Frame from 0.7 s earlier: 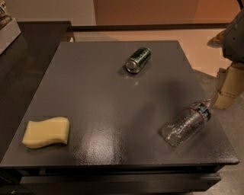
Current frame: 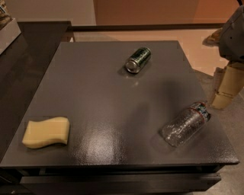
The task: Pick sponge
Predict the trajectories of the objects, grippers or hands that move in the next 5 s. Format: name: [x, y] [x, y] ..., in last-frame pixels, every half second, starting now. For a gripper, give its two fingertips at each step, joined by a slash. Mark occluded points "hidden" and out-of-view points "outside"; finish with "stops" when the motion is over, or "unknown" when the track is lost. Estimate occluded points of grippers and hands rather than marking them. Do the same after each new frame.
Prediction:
yellow sponge: [47, 133] [47, 133] [47, 133] [47, 133] [47, 133] [47, 133] [47, 133] [47, 133] [47, 133] [46, 128] [49, 108]
robot gripper: [212, 109]/[204, 43] [183, 114]/[175, 50] [154, 118]/[146, 58] [126, 125]/[120, 67] [99, 136]/[99, 80] [75, 145]/[80, 92] [59, 151]/[66, 101] [55, 154]/[58, 111] [52, 147]/[55, 121] [52, 139]/[55, 118] [56, 119]/[58, 99]

